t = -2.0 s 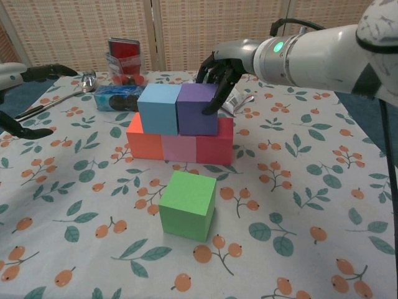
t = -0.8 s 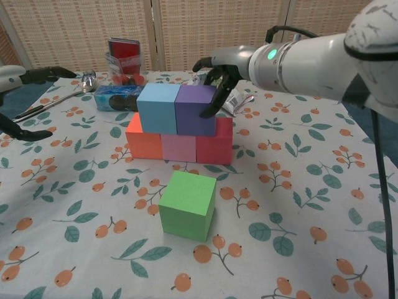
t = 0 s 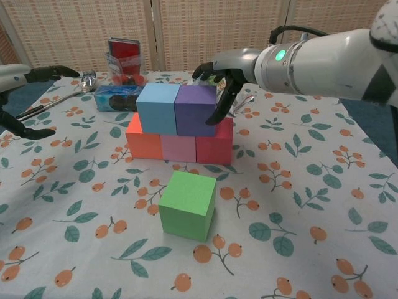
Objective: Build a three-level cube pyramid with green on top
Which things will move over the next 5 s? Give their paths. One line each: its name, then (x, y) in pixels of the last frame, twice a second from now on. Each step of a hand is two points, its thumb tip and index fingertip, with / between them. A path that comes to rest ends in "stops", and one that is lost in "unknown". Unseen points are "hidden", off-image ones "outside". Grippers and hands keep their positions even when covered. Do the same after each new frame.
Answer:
green cube: (188, 206) (188, 206) (188, 206) (188, 206) (188, 206) (189, 206) (198, 202) (308, 135) (326, 122) (298, 137) (298, 137)
left robot hand: (54, 131)/(78, 75) (48, 126)/(72, 78) (37, 127)/(57, 74) (28, 128)/(45, 72) (20, 129)/(37, 73) (17, 130)/(33, 74) (19, 131)/(35, 75) (19, 131)/(37, 73) (14, 130)/(32, 72) (9, 132)/(27, 73) (3, 130)/(18, 70)
right robot hand: (208, 123)/(194, 77) (255, 95)/(236, 45) (284, 137)/(246, 76) (277, 186)/(225, 118) (227, 223)/(176, 157) (202, 226)/(158, 162) (200, 227)/(170, 188) (315, 156)/(278, 120) (326, 131)/(300, 100) (305, 145)/(277, 100) (318, 142)/(275, 103)

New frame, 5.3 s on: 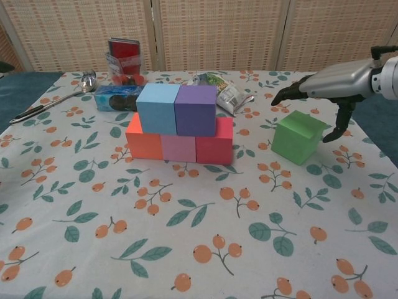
green cube: (298, 137) (296, 132) (294, 127) (296, 131) (295, 131) (295, 131) (295, 131) (291, 112) (273, 72) (237, 54) (202, 59)
left robot hand: (0, 130)/(14, 68) (0, 128)/(13, 66) (0, 130)/(16, 69) (0, 132)/(17, 71) (0, 132)/(12, 71) (0, 131)/(9, 70) (0, 131)/(7, 69) (0, 139)/(17, 78) (6, 141)/(27, 81) (11, 138)/(29, 79) (10, 138)/(27, 78)
right robot hand: (325, 140)/(273, 104) (316, 137)/(274, 109) (307, 136)/(276, 106) (305, 140)/(271, 100) (310, 138)/(270, 100) (313, 137)/(275, 108) (313, 139)/(276, 112) (309, 121)/(275, 89) (289, 82)/(259, 45) (250, 64)/(224, 26) (212, 69)/(189, 32)

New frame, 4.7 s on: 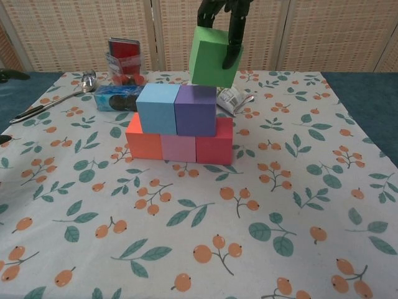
green cube: (215, 57) (191, 61) (176, 64) (174, 68) (173, 71) (173, 73) stops
left robot hand: (11, 137)/(29, 77) (9, 138)/(26, 78) (8, 139)/(24, 79) (9, 140)/(25, 81) (9, 142)/(25, 82) (8, 143)/(24, 83) (8, 144)/(24, 85) (8, 141)/(24, 82) (5, 139)/(21, 79) (7, 140)/(23, 81) (6, 141)/(23, 82)
right robot hand: (225, 67)/(201, 30) (200, 70)/(177, 34) (185, 74)/(164, 37) (183, 77)/(163, 41) (181, 79)/(163, 43) (180, 82)/(163, 46) (181, 83)/(164, 47) (175, 80)/(157, 33) (198, 48)/(187, 14) (200, 67)/(174, 18) (189, 77)/(164, 29)

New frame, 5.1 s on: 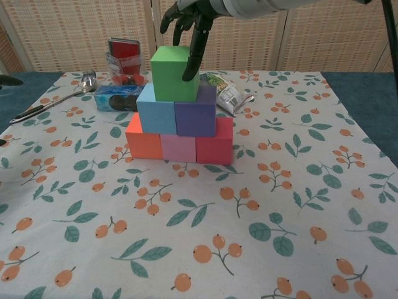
left robot hand: (6, 141)/(22, 82) (6, 142)/(23, 83) (7, 143)/(24, 84) (8, 144)/(25, 85) (8, 145)/(24, 86) (7, 146)/(24, 87) (8, 146)/(24, 87) (7, 147)/(23, 88) (7, 148)/(24, 89) (11, 147)/(29, 89) (19, 152)/(42, 97)
right robot hand: (186, 79)/(162, 32) (185, 84)/(166, 47) (185, 83)/(168, 48) (185, 81)/(168, 47) (184, 80)/(168, 46) (182, 80)/(168, 46) (182, 82)/(168, 48) (178, 83)/(166, 48) (182, 87)/(167, 48) (203, 83)/(181, 30) (270, 85)/(243, 30)

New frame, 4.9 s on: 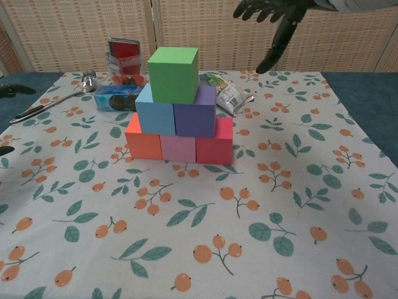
left robot hand: (14, 149)/(35, 92) (40, 164)/(72, 120) (85, 154)/(96, 130) (96, 158)/(106, 135) (111, 161)/(121, 138) (119, 163)/(127, 139) (122, 164)/(129, 140) (120, 165)/(128, 141) (122, 165)/(129, 140) (116, 164)/(126, 141) (91, 138)/(103, 115)
right robot hand: (259, 71)/(235, 16) (314, 141)/(275, 89) (283, 167)/(258, 120) (264, 173)/(245, 129) (251, 175)/(235, 132) (246, 174)/(232, 132) (245, 174)/(232, 132) (250, 177)/(235, 134) (245, 180)/(232, 136) (251, 178)/(234, 134) (271, 125)/(252, 83)

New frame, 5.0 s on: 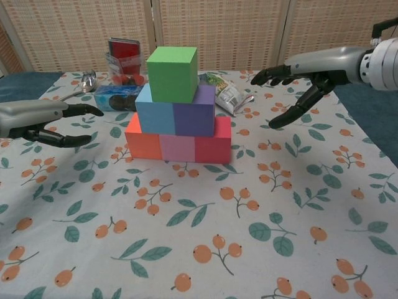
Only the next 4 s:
left robot hand: (91, 138)/(103, 115) (108, 136)/(123, 110) (118, 141)/(132, 115) (122, 144)/(135, 116) (123, 146)/(136, 118) (104, 154)/(116, 127) (106, 164)/(118, 138) (115, 165)/(125, 138) (116, 164)/(126, 138)
right robot hand: (271, 125)/(252, 83) (247, 143)/(228, 101) (233, 153)/(217, 111) (228, 153)/(213, 111) (235, 152)/(220, 110) (256, 161)/(239, 120) (252, 173)/(236, 132) (247, 174)/(233, 133) (244, 176)/(230, 133)

